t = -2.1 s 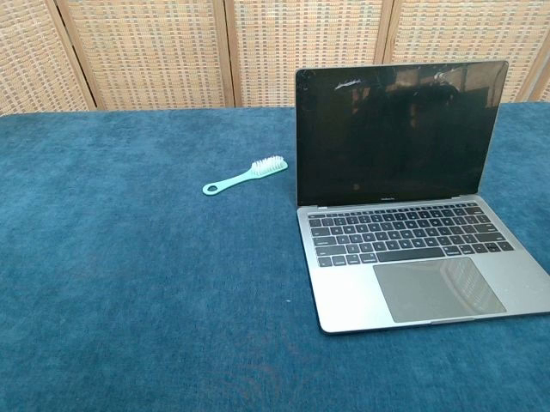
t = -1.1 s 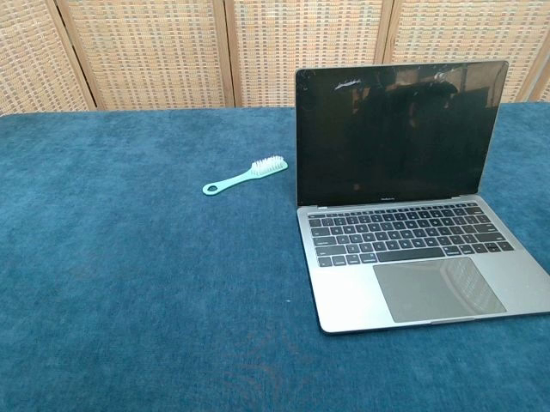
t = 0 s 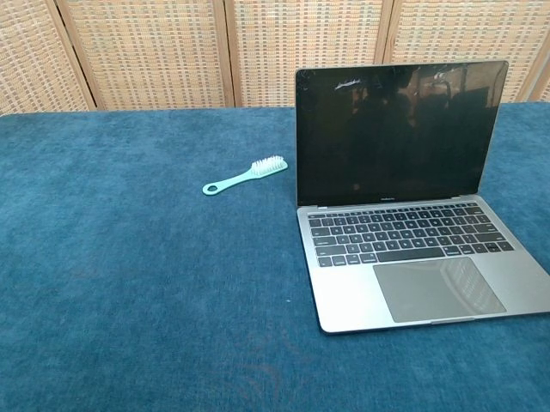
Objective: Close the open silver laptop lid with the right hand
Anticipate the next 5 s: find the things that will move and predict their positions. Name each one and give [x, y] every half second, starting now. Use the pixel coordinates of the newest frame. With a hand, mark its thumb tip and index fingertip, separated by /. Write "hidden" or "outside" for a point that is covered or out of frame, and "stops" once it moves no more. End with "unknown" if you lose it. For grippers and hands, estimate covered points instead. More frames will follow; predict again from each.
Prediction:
silver laptop: [410, 198] [410, 198] [410, 198] [410, 198] [410, 198] [410, 198] [411, 198] [411, 199] [414, 200] [417, 203] [421, 209]
right robot hand: outside outside [472, 14]/[415, 13] [444, 25]/[399, 26] [432, 43]/[394, 45] [424, 48]/[389, 57] [425, 50]/[396, 65] [423, 47]/[400, 68] [431, 47]/[409, 72] [452, 54]/[427, 79] [476, 66]/[447, 94]

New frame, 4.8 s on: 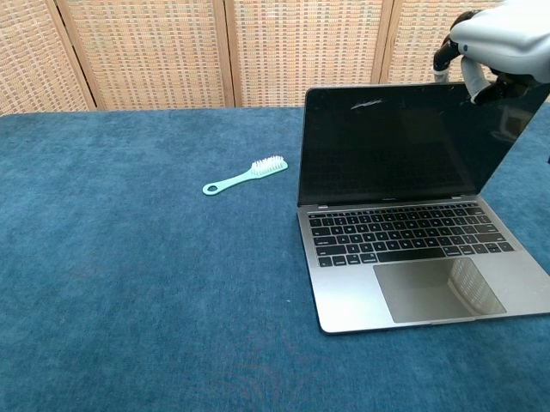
silver laptop: [419, 205] [422, 215] [424, 222] [425, 229] [426, 240] [425, 255] [425, 259] [425, 260] [424, 261] stops
right robot hand: [469, 61]/[442, 87] [487, 74]/[456, 105] [502, 85]/[467, 118] [522, 99]/[482, 132] [535, 120]/[492, 152] [548, 149]/[510, 176] [548, 176]/[520, 202] [548, 196]/[532, 219] [548, 232]/[532, 249] [548, 257]/[519, 276] [547, 256]/[511, 277]

